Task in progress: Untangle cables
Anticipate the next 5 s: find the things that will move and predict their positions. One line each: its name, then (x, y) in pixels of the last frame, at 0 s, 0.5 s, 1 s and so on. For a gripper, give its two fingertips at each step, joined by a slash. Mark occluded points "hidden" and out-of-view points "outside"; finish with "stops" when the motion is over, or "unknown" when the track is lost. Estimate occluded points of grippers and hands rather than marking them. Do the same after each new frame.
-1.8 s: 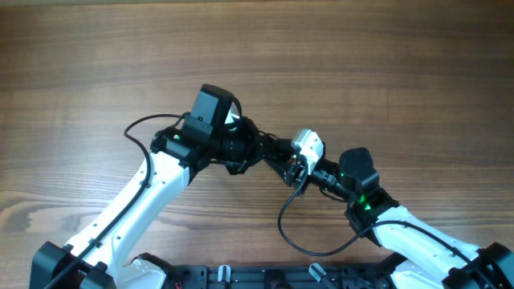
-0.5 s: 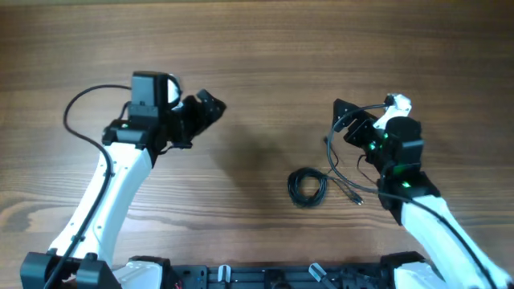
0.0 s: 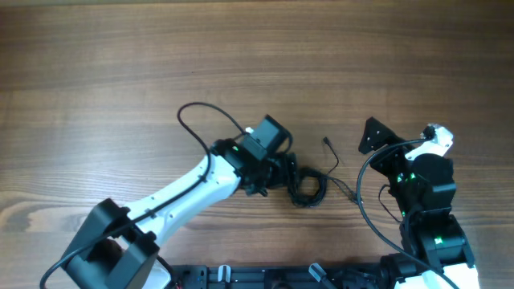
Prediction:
black cable bundle: (315, 183) (315, 183) (296, 167) (278, 151) (263, 147) (241, 126) (239, 124) (243, 120) (252, 119) (266, 123) (272, 121)
robot's left gripper: (268, 183)/(298, 176) (293, 198)/(305, 193) (229, 141)/(255, 143) (252, 165)/(272, 145) (248, 155)/(249, 155) (217, 122)/(217, 122) (223, 128)/(223, 127) (230, 125)/(230, 125) (216, 114)/(217, 113) (253, 110)/(253, 110) (255, 113)/(255, 113)
robot's right gripper: (370, 120)/(397, 140) (365, 128)/(393, 148) (349, 133)/(374, 150) (336, 127)/(357, 147) (328, 127)/(349, 145) (286, 145)/(310, 144) (246, 149)/(275, 139) (241, 152)/(260, 140) (241, 149)/(242, 149) (248, 152)/(248, 152) (268, 125)/(268, 126)

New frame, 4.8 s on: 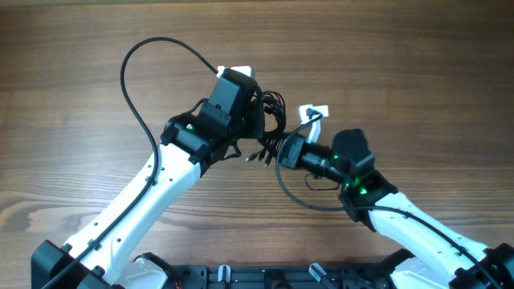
black cable bundle: (269, 123) (277, 118) (283, 116) (287, 116) (264, 122) (245, 132) (235, 140) (233, 148) (228, 159) (225, 162) (225, 151)
robot's left gripper: (254, 112)/(254, 112) (261, 118)/(261, 118) (276, 130)/(276, 130) (286, 123)/(286, 123) (276, 93)/(276, 93) (223, 119)/(223, 119) (224, 129)/(225, 125) (206, 164)/(220, 131) (184, 163)/(207, 148) (191, 161)/(210, 160) (204, 162)/(204, 162)
robot's right gripper: (260, 136)/(261, 136) (283, 107)/(284, 107) (294, 99)/(295, 99) (286, 106)/(286, 106) (256, 126)/(277, 118) (265, 137)/(281, 131) (241, 169)/(262, 150) (251, 161)/(279, 152) (251, 161)/(280, 153) (252, 161)/(281, 152) (252, 162)/(276, 155)

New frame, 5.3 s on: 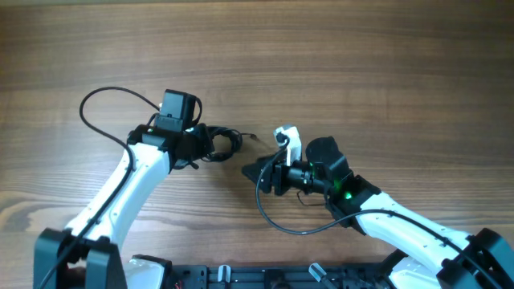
black cable bundle: (224, 143) (226, 144) (230, 147) (233, 144) (235, 141) (243, 135) (252, 130) (255, 129) (253, 135) (249, 148) (244, 171)
robot's left gripper: (202, 146)/(202, 146) (205, 143)/(205, 143) (213, 144)/(213, 144) (218, 145)/(218, 145) (212, 136)/(212, 136) (222, 135)/(222, 135) (230, 135)/(230, 135) (236, 138)/(236, 138) (235, 148)/(235, 148) (234, 141)/(234, 141) (228, 134)/(248, 131)
robot's right gripper: (243, 168)/(255, 161) (245, 156)/(267, 142) (242, 158)/(249, 154) (246, 151)/(251, 152) (255, 136)/(255, 136) (258, 119)/(258, 120) (270, 102)/(270, 102) (281, 98)/(281, 98) (281, 101)/(281, 101) (269, 128)/(270, 128) (262, 159)/(263, 159)

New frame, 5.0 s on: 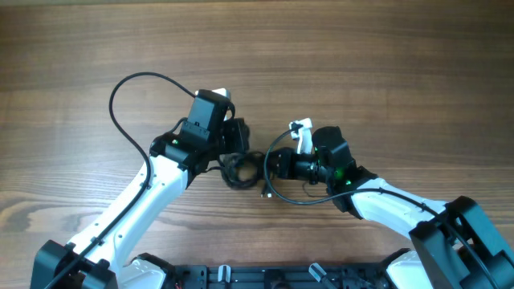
black cable bundle: (244, 171) (249, 168) (251, 167) (236, 153) (233, 135) (241, 133) (245, 132) (248, 131) (251, 130) (240, 125) (226, 118)
robot's left gripper: (228, 134)/(248, 131) (214, 187)/(243, 166) (239, 184)/(249, 172) (218, 162)/(219, 161) (215, 138)/(215, 138) (237, 135)/(237, 135) (226, 127)/(227, 127) (235, 128)/(235, 128) (231, 129)/(239, 128) (235, 136)/(250, 129) (218, 120)/(218, 119)
robot's right gripper: (262, 159)/(263, 159) (267, 155)/(267, 155) (267, 155)/(267, 155) (261, 163)/(262, 163) (250, 160)/(260, 161) (252, 156)/(261, 151) (266, 139)/(277, 136) (256, 140)/(265, 135) (261, 132)/(262, 132) (262, 131)/(262, 131) (259, 131)/(271, 131)

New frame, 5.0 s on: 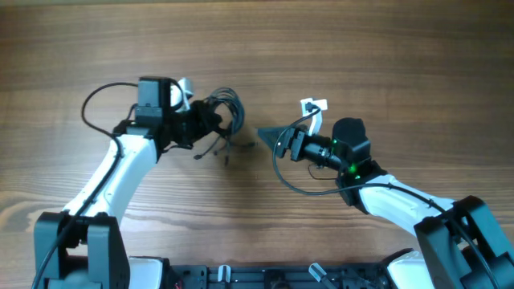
black cable bundle: (226, 118) (225, 117) (226, 116) (228, 116) (224, 116) (221, 115) (223, 116) (231, 117) (247, 116) (255, 119) (254, 119)
robot's left gripper: (218, 120)/(218, 119) (217, 122)/(218, 121) (222, 124)/(222, 124) (219, 123)/(219, 123) (224, 127)/(224, 127) (213, 122)/(213, 122) (222, 125)/(222, 124) (215, 118)/(215, 118) (239, 126)/(239, 126) (248, 131)/(248, 131) (250, 131)/(250, 131)
robot's right gripper: (259, 131)/(271, 131) (231, 158)/(251, 146) (226, 143)/(249, 134) (231, 141)/(252, 134) (238, 143)/(244, 141) (231, 150)/(236, 148) (233, 142)/(234, 141) (229, 155)/(229, 155) (253, 113)/(253, 113) (262, 100)/(262, 100) (257, 105)/(257, 105)

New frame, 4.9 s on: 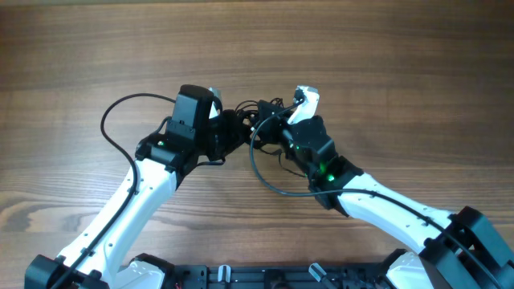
black cable bundle: (255, 119) (254, 120) (250, 118) (246, 116) (242, 114) (239, 113) (236, 116) (243, 120) (249, 123) (248, 120) (237, 111)
robot's left gripper: (250, 130)/(250, 130) (250, 134)/(250, 134) (252, 135)/(252, 135) (241, 127)/(242, 127) (237, 119)/(237, 119) (235, 116)/(235, 116) (230, 120)/(230, 120) (239, 124)/(239, 124) (248, 129)/(248, 129) (255, 123)/(255, 123) (228, 110)/(228, 110)
robot's right gripper: (259, 104)/(259, 104) (255, 106)/(255, 106) (250, 117)/(250, 117) (238, 123)/(243, 121) (238, 126)/(258, 123) (262, 116)/(270, 117) (261, 124)/(268, 126) (259, 129)/(260, 129) (257, 127)/(257, 127) (257, 121)/(263, 123) (251, 118)/(276, 116)

